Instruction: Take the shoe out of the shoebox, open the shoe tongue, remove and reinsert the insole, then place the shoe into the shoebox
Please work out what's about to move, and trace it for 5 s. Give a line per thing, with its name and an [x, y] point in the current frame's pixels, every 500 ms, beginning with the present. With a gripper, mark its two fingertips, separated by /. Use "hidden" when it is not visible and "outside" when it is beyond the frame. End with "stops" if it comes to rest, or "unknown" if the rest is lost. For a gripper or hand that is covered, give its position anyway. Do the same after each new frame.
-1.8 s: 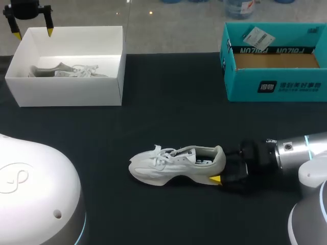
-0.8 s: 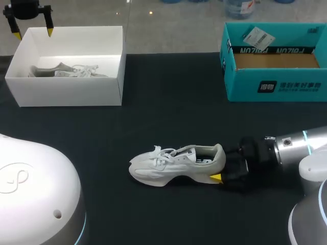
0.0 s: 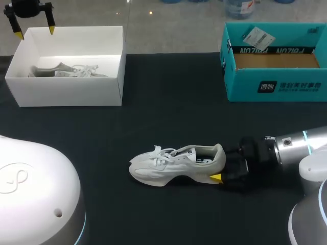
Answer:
robot's left gripper: [50, 34]/[24, 38] [59, 41]/[34, 48] [70, 55]/[43, 64] [84, 67]/[61, 80] [87, 69]/[65, 83] [100, 79]/[86, 98] [103, 84]/[103, 102] [97, 85]/[109, 97] [104, 100]/[126, 110] [122, 117]/[149, 121] [145, 141]/[172, 145]

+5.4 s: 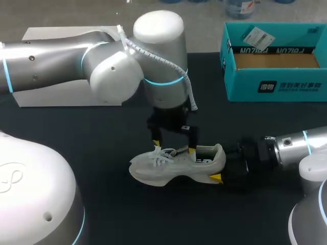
robot's left gripper: [161, 145]/[188, 151] [173, 148]/[200, 156] [169, 150]/[196, 158] [166, 148]/[185, 153] [172, 151]/[173, 151] [157, 142]/[158, 142] [135, 152]/[136, 152] [134, 164]/[135, 164] [136, 160]/[152, 162] [139, 140]/[159, 151] [149, 131]/[158, 150]

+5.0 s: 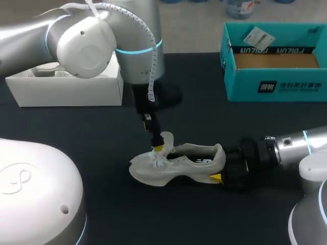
robot's left gripper: [149, 131]/[158, 150] [163, 131]/[161, 144] [175, 141]/[175, 142] [183, 140]/[183, 141] [197, 152]/[197, 152] [196, 161]/[196, 161] [189, 170]/[189, 171] [192, 166]/[191, 173] [190, 166]/[190, 169] [193, 159]/[193, 159] [191, 153]/[191, 154]

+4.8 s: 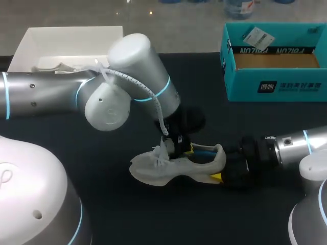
blue and black insole: [180, 160] [181, 160] [181, 159] [181, 160] [181, 160] [181, 161] [181, 161] [183, 159] [187, 157] [190, 158] [190, 158]
robot's left gripper: [191, 152]/[191, 153] [191, 151]/[191, 152] [193, 157]/[192, 158] [194, 147]/[194, 159] [194, 148]/[196, 163] [198, 150]/[201, 164] [203, 153]/[204, 160] [205, 150]/[205, 152] [209, 148]/[209, 149] [212, 143]/[214, 151] [199, 140]/[204, 161]

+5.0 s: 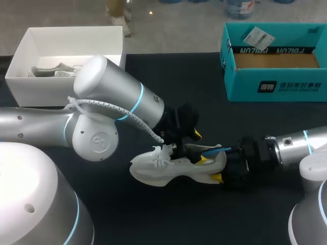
blue and black insole: [190, 158] [193, 154] [196, 149] [211, 131] [224, 119] [227, 117] [223, 110] [218, 101] [213, 101] [209, 101] [204, 101]
robot's left gripper: [199, 140]/[204, 161] [199, 148]/[201, 158] [204, 146]/[205, 147] [216, 124]/[216, 125] [230, 109]/[230, 110] [230, 109]/[230, 110] [235, 100]/[236, 100] [220, 85]/[220, 85] [213, 78]/[213, 78] [207, 77]/[206, 77] [199, 77]/[198, 77]

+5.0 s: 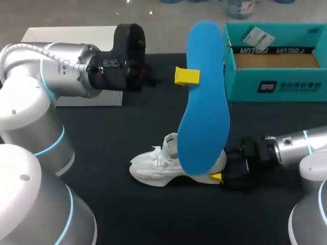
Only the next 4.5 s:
robot's right gripper: [211, 177]/[210, 158] [211, 177]/[210, 158] [211, 179]/[211, 157] [213, 175]/[211, 153] [213, 174]/[212, 152] [216, 170]/[212, 148] [211, 160]/[212, 141] [213, 160]/[214, 140] [216, 158]/[217, 137] [215, 158]/[216, 137]

